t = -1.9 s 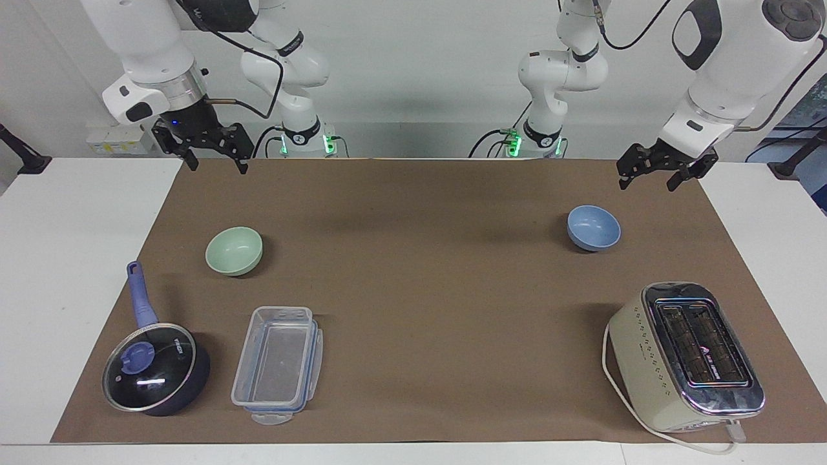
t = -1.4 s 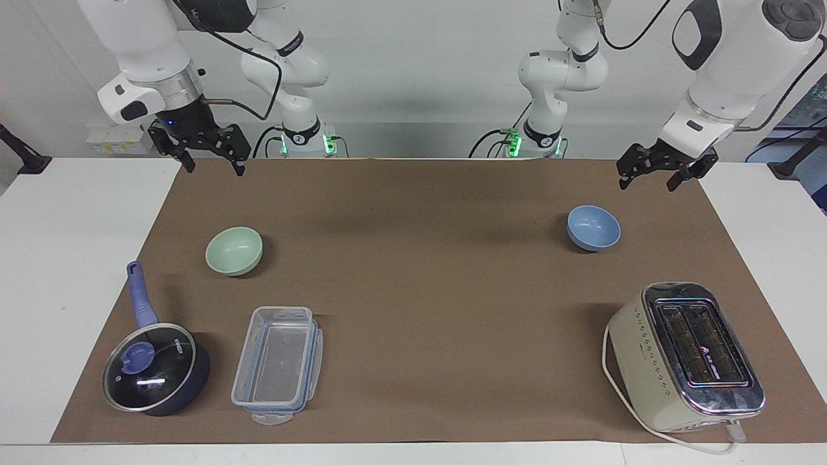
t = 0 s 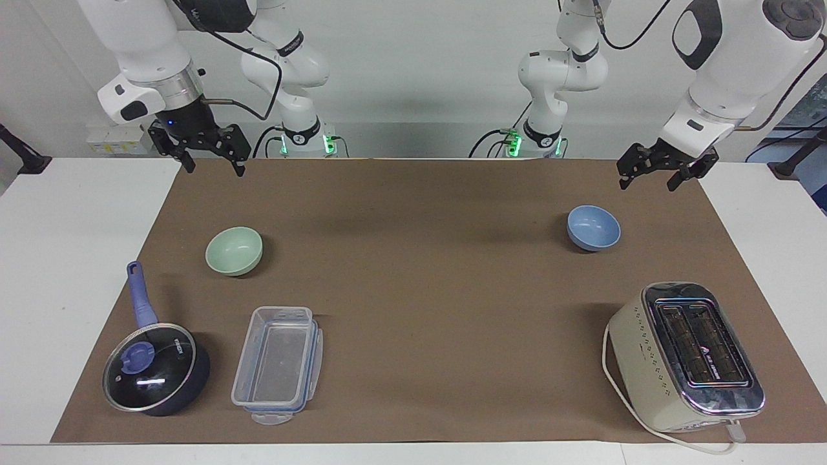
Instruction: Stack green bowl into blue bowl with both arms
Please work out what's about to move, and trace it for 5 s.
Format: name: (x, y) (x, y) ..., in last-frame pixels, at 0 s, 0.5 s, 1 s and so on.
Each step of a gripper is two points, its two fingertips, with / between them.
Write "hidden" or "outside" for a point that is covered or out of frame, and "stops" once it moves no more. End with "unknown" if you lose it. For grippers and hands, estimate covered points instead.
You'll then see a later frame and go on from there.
robot's left gripper: (622, 187)/(667, 188) (620, 189)/(665, 191) (625, 199)/(668, 203) (605, 217)/(643, 222) (582, 227)/(615, 232) (593, 232)/(601, 232) (589, 226)/(589, 226) (526, 220)/(526, 220) (524, 222)/(525, 222) (530, 214)/(549, 215) (533, 209)/(569, 211)

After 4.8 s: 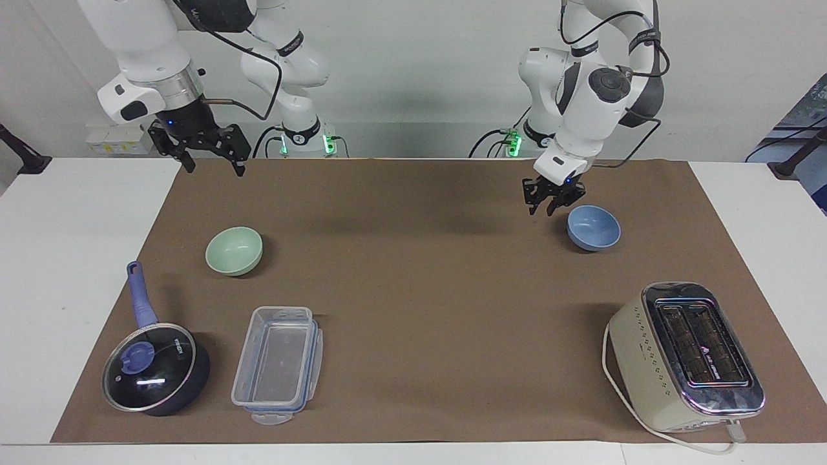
blue bowl: (593, 229) (593, 229) (593, 229) (592, 228) (584, 224) (552, 220) (472, 214) (436, 214) stops
robot's left gripper: (531, 211)/(567, 212) (595, 212)/(630, 213) (609, 222)/(644, 224) (596, 231)/(616, 233) (606, 230)/(608, 230) (545, 226)/(547, 226) (479, 217)/(481, 217) (451, 220)/(456, 221) (471, 230)/(503, 233) (554, 230)/(591, 235) (639, 201)/(681, 206)
robot's right gripper: (194, 170)/(240, 173) (194, 170)/(240, 173) (194, 170)/(240, 173) (194, 170)/(240, 173) (194, 170)/(240, 173) (196, 170)/(243, 173) (197, 170)/(244, 173) (194, 174)/(241, 178) (164, 202)/(208, 203) (183, 243)/(220, 242) (197, 257)/(231, 255)

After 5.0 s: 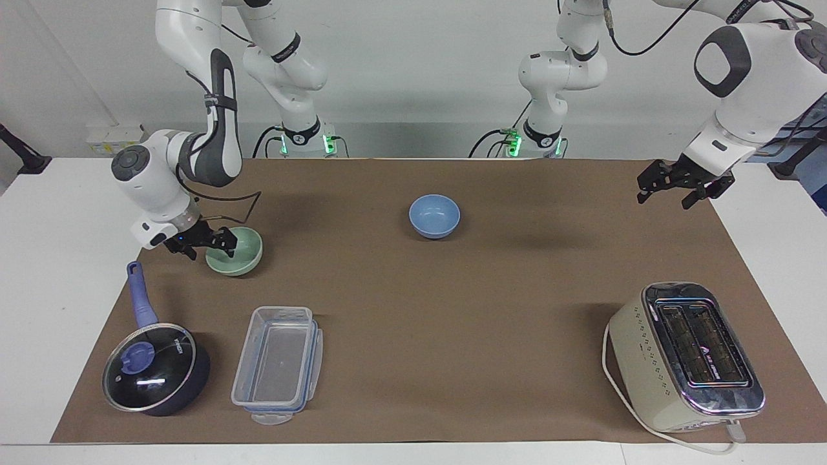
green bowl: (234, 251) (234, 251) (240, 238) (264, 207) (354, 192) (419, 196) (433, 205) (434, 212) stops
robot's left gripper: (636, 202)/(678, 207) (618, 186)/(661, 189) (626, 184)/(668, 186) stops
robot's right gripper: (196, 257)/(231, 254) (208, 259)/(225, 257) (215, 246)/(216, 246) (241, 210)/(242, 210) (324, 198)/(326, 198) (392, 201)/(393, 201) (410, 218)/(411, 218) (409, 218)/(411, 218) (411, 216)/(413, 215) (408, 216)/(415, 215) (375, 209)/(408, 206)

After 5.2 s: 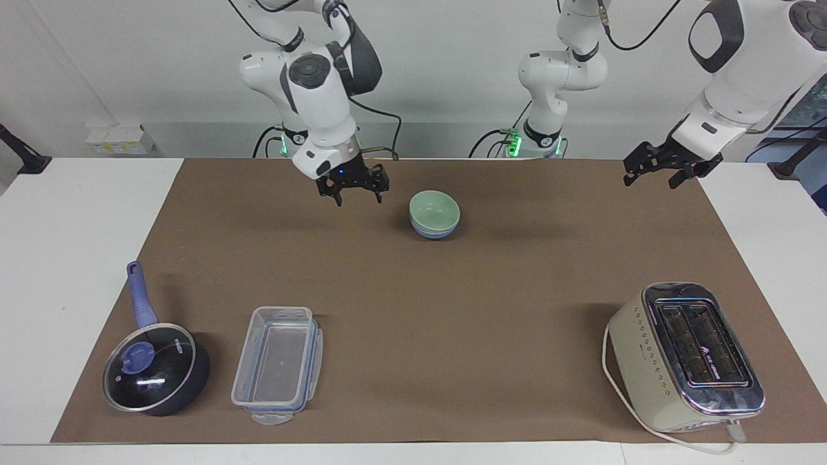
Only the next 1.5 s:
robot's right gripper: (342, 204)/(379, 201) (251, 188)/(294, 189) (210, 167)/(258, 173) (202, 162)/(249, 168)

